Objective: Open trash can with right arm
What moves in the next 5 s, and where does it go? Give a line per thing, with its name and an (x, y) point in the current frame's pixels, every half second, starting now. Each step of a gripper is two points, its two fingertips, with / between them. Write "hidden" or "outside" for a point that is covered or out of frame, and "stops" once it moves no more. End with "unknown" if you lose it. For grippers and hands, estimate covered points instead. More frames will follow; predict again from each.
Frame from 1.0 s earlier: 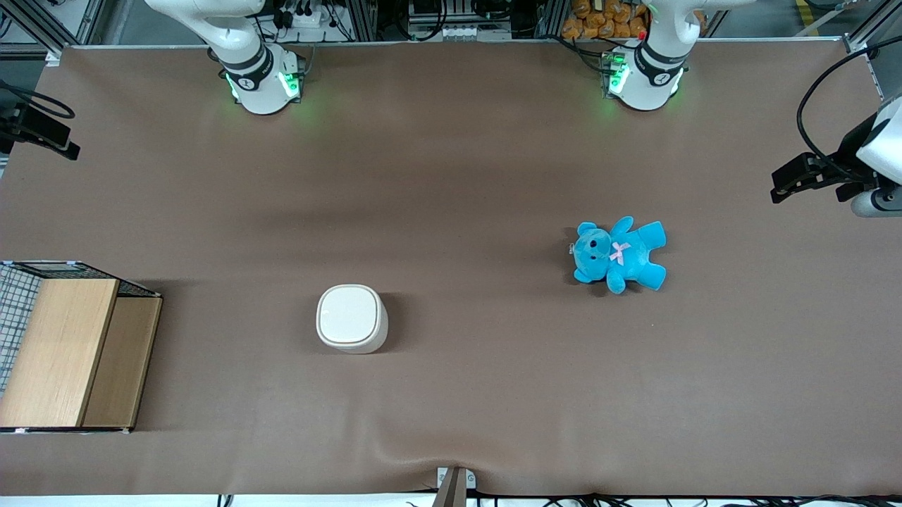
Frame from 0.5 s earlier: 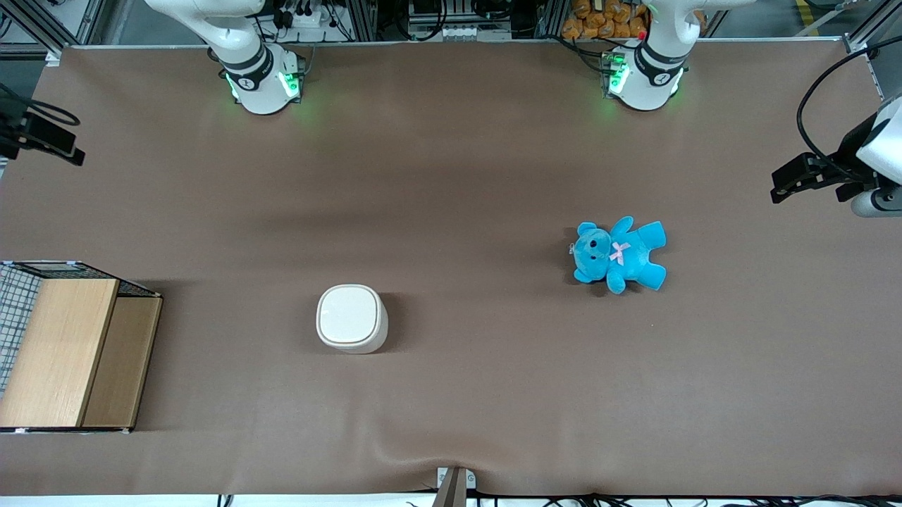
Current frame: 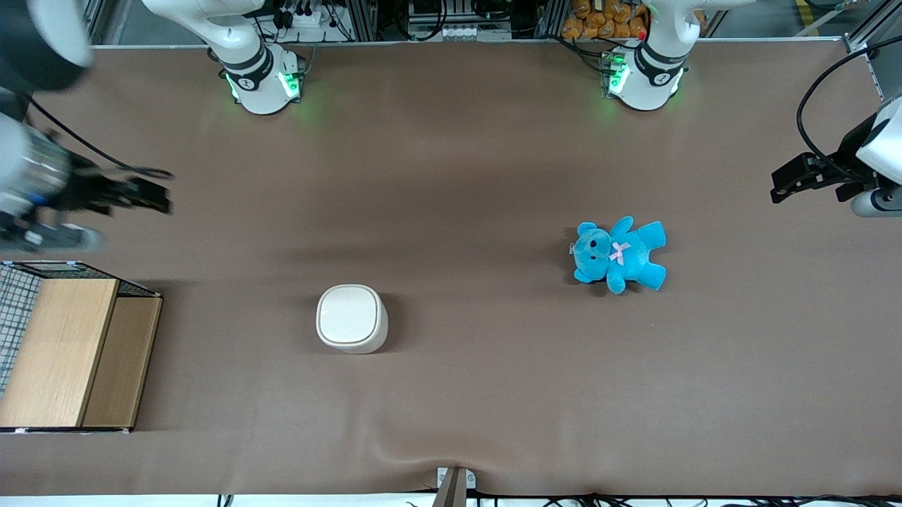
gripper: (115, 211)/(170, 208) (240, 263)/(275, 260) (306, 294)/(307, 294) (324, 306)/(325, 306) (333, 311)/(334, 311) (333, 312)/(334, 312) (330, 311)/(330, 311) (277, 296)/(283, 296) (158, 297)/(201, 297) (110, 251)/(162, 253) (45, 204)/(101, 205)

